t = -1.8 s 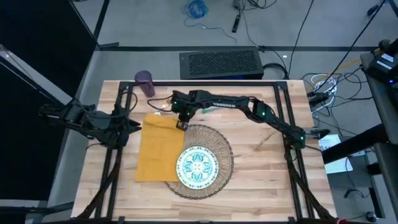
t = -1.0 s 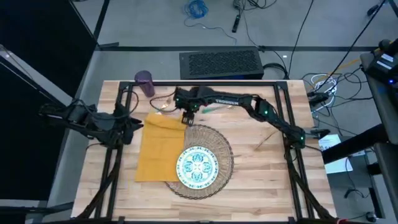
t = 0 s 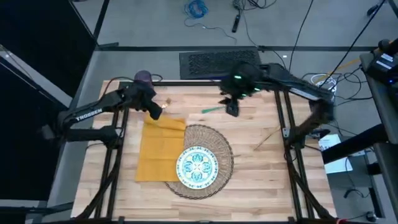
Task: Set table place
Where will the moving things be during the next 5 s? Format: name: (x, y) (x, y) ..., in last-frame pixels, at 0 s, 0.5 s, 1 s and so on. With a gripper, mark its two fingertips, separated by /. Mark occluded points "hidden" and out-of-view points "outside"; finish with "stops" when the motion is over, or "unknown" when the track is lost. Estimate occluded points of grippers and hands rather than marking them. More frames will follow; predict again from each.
left gripper: (153, 116)/(155, 107) (142, 118)/(149, 111) (145, 118)/(152, 111) (145, 119)/(153, 111) (147, 118)/(154, 112) (148, 117)/(153, 113) (148, 120)/(151, 118) (149, 120)/(152, 118) (149, 120)/(152, 118) (149, 121)/(152, 119) (149, 126)/(151, 124)
right gripper: (218, 103)/(220, 93) (248, 100)/(249, 92) stops

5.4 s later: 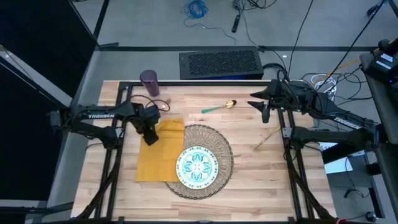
left gripper: (147, 131)/(149, 129) (145, 134)/(148, 132) (144, 136)/(147, 134) (142, 136)/(145, 133) (143, 135)/(146, 131) (147, 134)/(150, 126) (154, 131)/(156, 122) (149, 135)/(152, 126) (147, 138)/(150, 129) stops

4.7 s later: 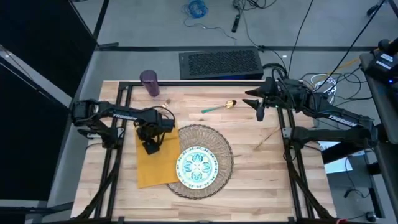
left gripper: (146, 139)/(148, 133) (148, 135)/(150, 130) (150, 131)/(152, 127) (145, 136)/(147, 133) (143, 138)/(146, 132) (151, 134)/(154, 125) (150, 133)/(155, 124) (148, 135)/(153, 126) (146, 136)/(151, 128) (137, 151)/(145, 143) (133, 167)/(144, 160)
right gripper: (242, 100)/(244, 92) (242, 100)/(244, 92) (242, 100)/(244, 92) (241, 100)/(244, 93) (241, 100)/(244, 93) (234, 109)/(234, 101) (198, 124)/(198, 117) (186, 139)/(186, 129) (175, 153)/(175, 142) (173, 156)/(173, 144) (174, 156)/(173, 145)

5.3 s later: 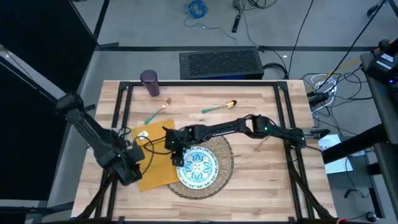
yellow cloth napkin: (156, 155) (156, 155) (156, 155) (156, 155) (158, 155) (159, 155) (158, 154) (158, 153) (158, 150) (157, 145) (158, 140)
left gripper: (134, 174)/(144, 167) (134, 177)/(145, 170) (136, 176)/(143, 171) (137, 176)/(142, 172) (138, 175)/(141, 173) (139, 174)/(141, 172) (139, 174)/(142, 172) (140, 174)/(142, 172) (140, 173)/(142, 171) (140, 170)/(143, 168) (141, 162)/(144, 160)
right gripper: (175, 157)/(174, 146) (177, 161)/(176, 150) (177, 161)/(176, 152) (177, 160)/(177, 154) (179, 159)/(178, 157) (180, 160)/(179, 157) (179, 159)/(179, 156) (179, 158)/(178, 156) (178, 154)/(178, 152) (177, 150)/(176, 147) (176, 142)/(176, 139)

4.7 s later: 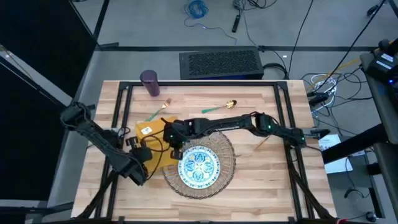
yellow cloth napkin: (157, 144) (158, 137) (157, 131) (157, 127) (157, 126) (158, 124) stops
left gripper: (141, 169)/(143, 167) (142, 157)/(144, 155) (144, 146)/(147, 144) (146, 138)/(149, 136) (147, 137)/(149, 135) (147, 136)/(150, 134) (148, 134)/(150, 132) stops
right gripper: (176, 148)/(175, 146) (176, 137)/(176, 135) (176, 128)/(176, 125) (177, 120)/(177, 118) (176, 120)/(177, 118) (175, 117)/(176, 114) (175, 117)/(176, 114) (175, 116)/(176, 112) (174, 110)/(176, 103) (179, 100)/(182, 92) (183, 96)/(187, 88)

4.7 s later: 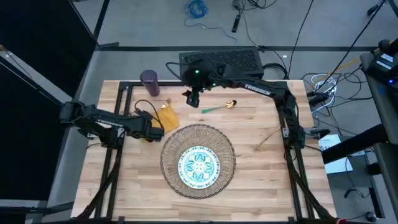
yellow cloth napkin: (159, 123) (159, 123) (158, 123) (158, 123) (157, 130) (156, 137) (155, 141) (155, 141) (153, 137) (152, 134) (153, 133)
left gripper: (146, 133)/(147, 131) (147, 134)/(149, 130) (148, 135)/(150, 129) (149, 136)/(151, 129) (149, 138)/(151, 132) (150, 140)/(151, 136) (153, 138)/(154, 134) (160, 133)/(161, 127) (158, 128)/(159, 122) (154, 126)/(155, 122) (148, 135)/(150, 128)
right gripper: (182, 95)/(185, 86) (184, 97)/(187, 89) (186, 100)/(189, 91) (188, 102)/(192, 93) (199, 97)/(204, 88) (211, 91)/(215, 84) (217, 90)/(222, 83) (217, 96)/(222, 87) stops

